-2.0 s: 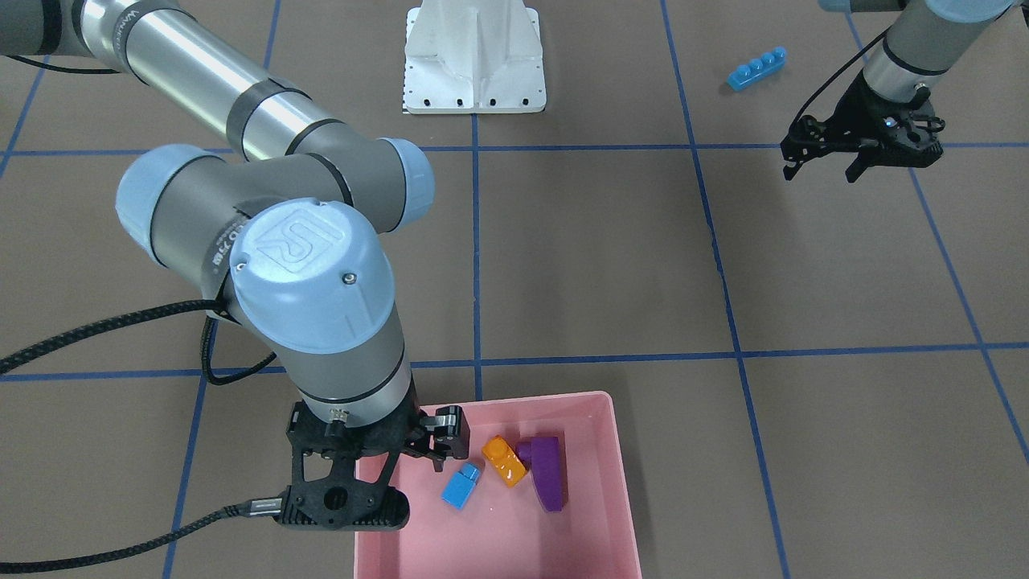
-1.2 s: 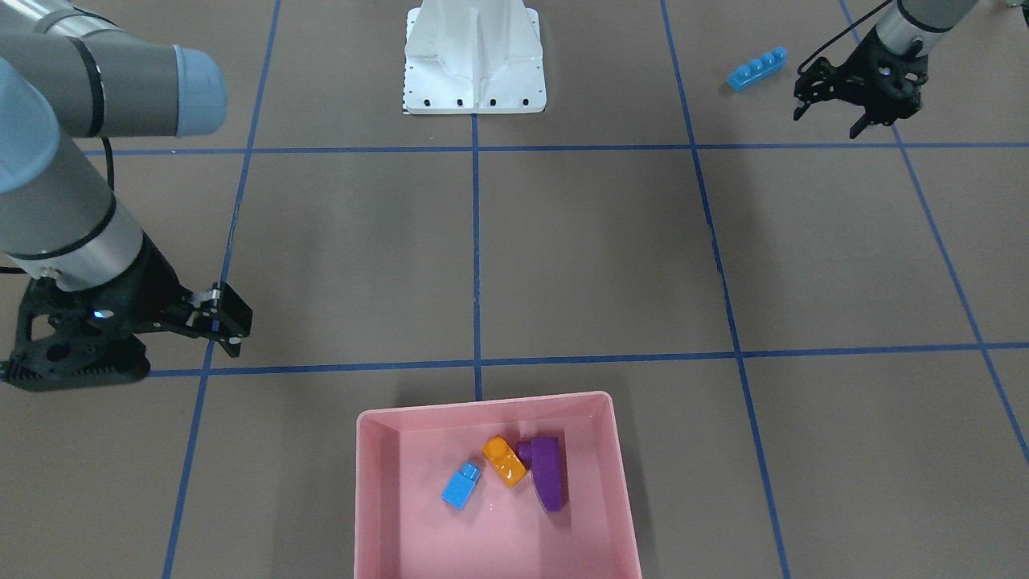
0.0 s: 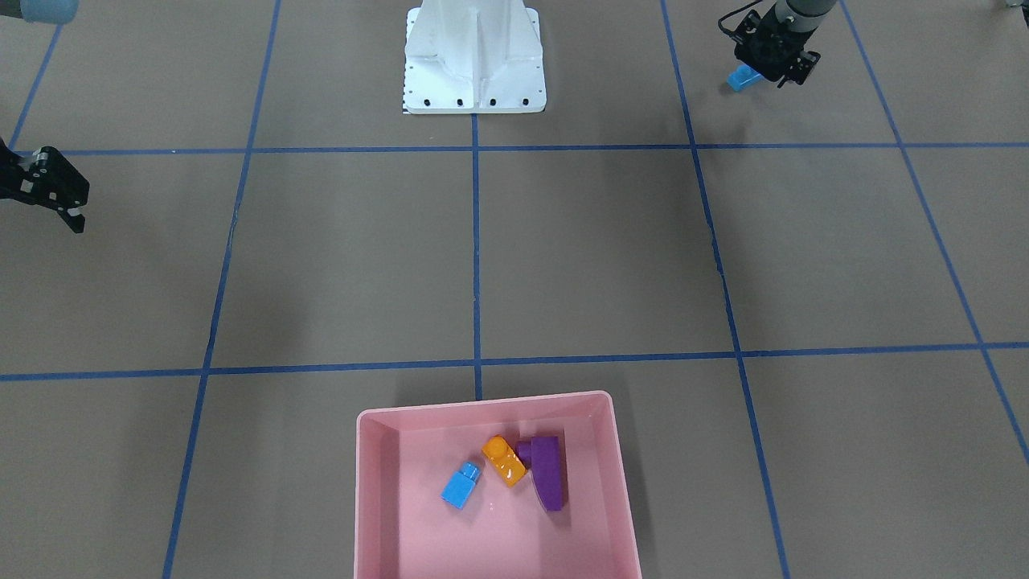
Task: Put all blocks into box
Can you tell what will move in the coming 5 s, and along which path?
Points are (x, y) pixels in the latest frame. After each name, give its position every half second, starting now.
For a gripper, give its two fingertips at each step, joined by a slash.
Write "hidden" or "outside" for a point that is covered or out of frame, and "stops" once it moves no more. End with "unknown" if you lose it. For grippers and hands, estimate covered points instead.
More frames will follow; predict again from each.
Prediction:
long blue four-stud block: (756, 69) (756, 69) (756, 69) (756, 69) (746, 74) (726, 84) (699, 118) (655, 215) (614, 312) (600, 399) (585, 486)
robot's left gripper: (778, 86)/(741, 60) (773, 79)/(738, 54) (770, 77)/(739, 56) (765, 77)/(741, 61) (748, 72)/(736, 64) (723, 76)/(708, 69) (716, 107)/(700, 100) (682, 182)/(663, 179) (626, 313)/(605, 316) (613, 450)/(591, 458) (595, 463)/(571, 471)
robot's right gripper: (78, 228)/outside (71, 221)/outside (69, 220)/outside (70, 220)/outside (70, 220)/outside (68, 218)/outside (42, 202)/outside outside outside outside outside

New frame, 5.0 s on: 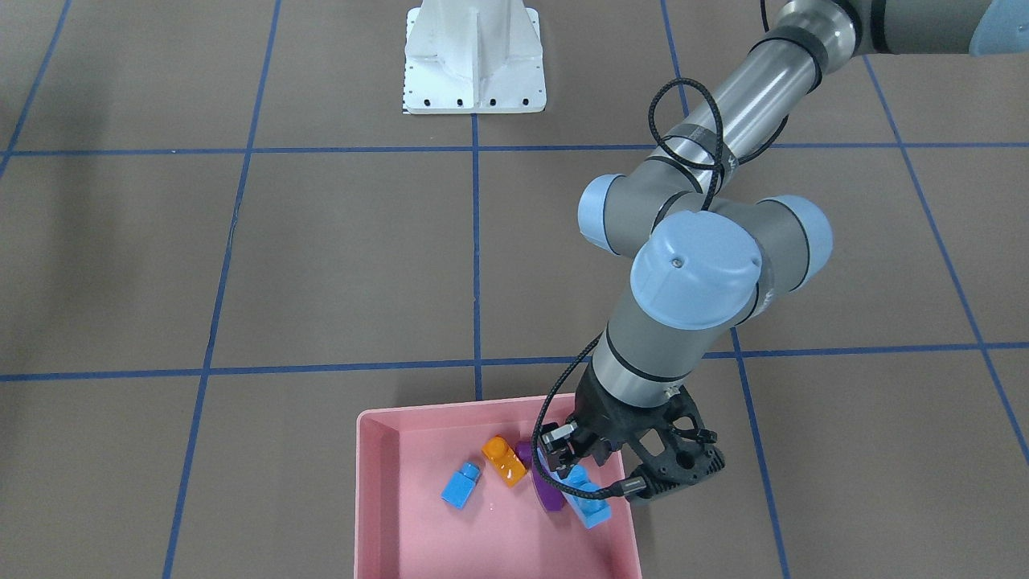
robot's left gripper: (593, 460)/(565, 469) (617, 395)/(545, 402) (800, 320)/(733, 304) (1000, 294)/(934, 268) outside outside outside outside outside outside/(1027, 225) outside/(1025, 223)

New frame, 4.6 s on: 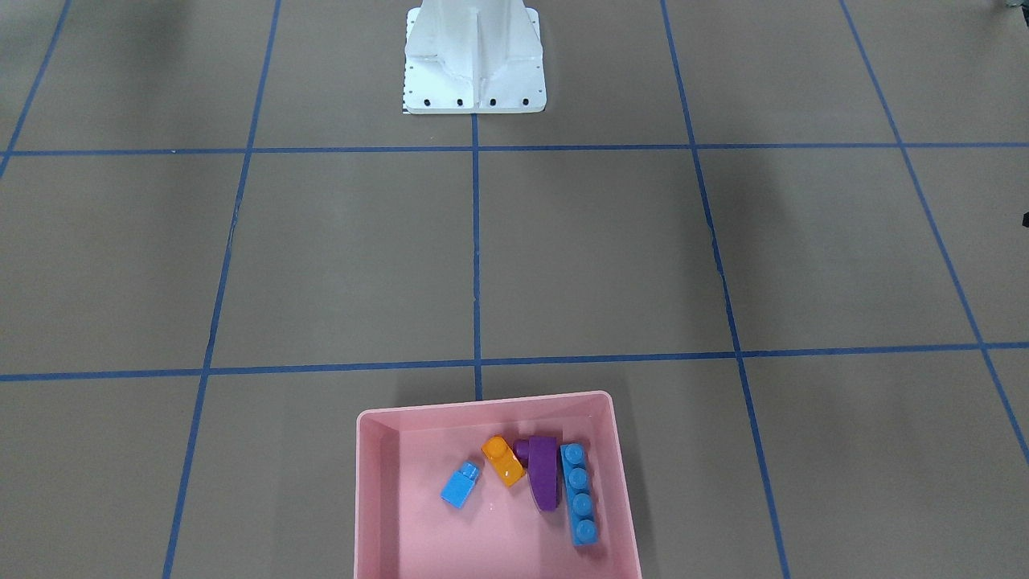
robot's right gripper: outside outside outside outside outside outside outside outside (63, 414)/(33, 417) (247, 455)/(217, 457) (403, 491)/(376, 491)

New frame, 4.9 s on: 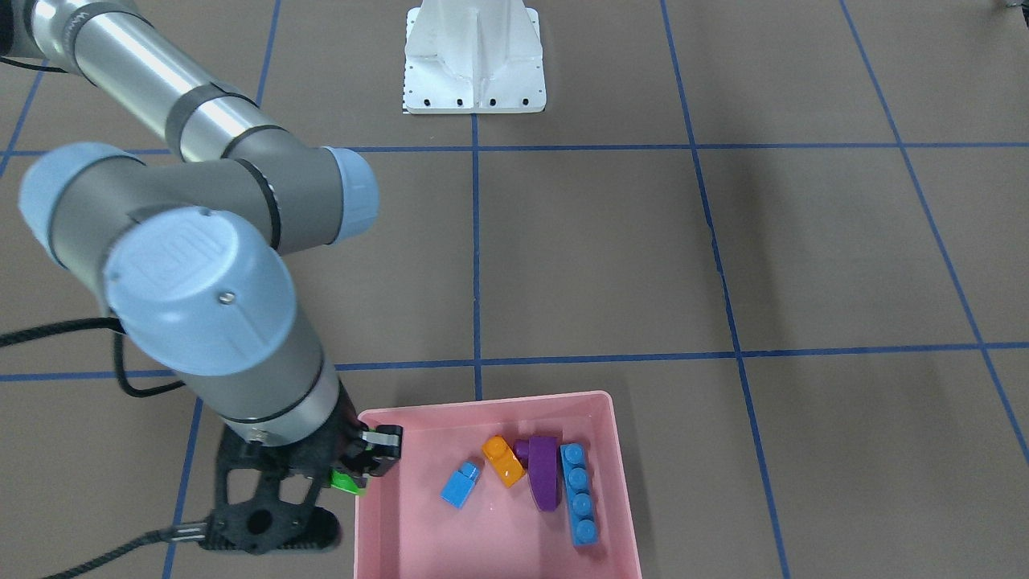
green block: (344, 473) (434, 504) (493, 526) (495, 529) stops
robot's right gripper: (379, 483)/(350, 483) (453, 489)/(425, 489) (467, 489)/(386, 491) (365, 478)/(271, 489) (108, 423)/(15, 445) outside outside outside outside outside outside

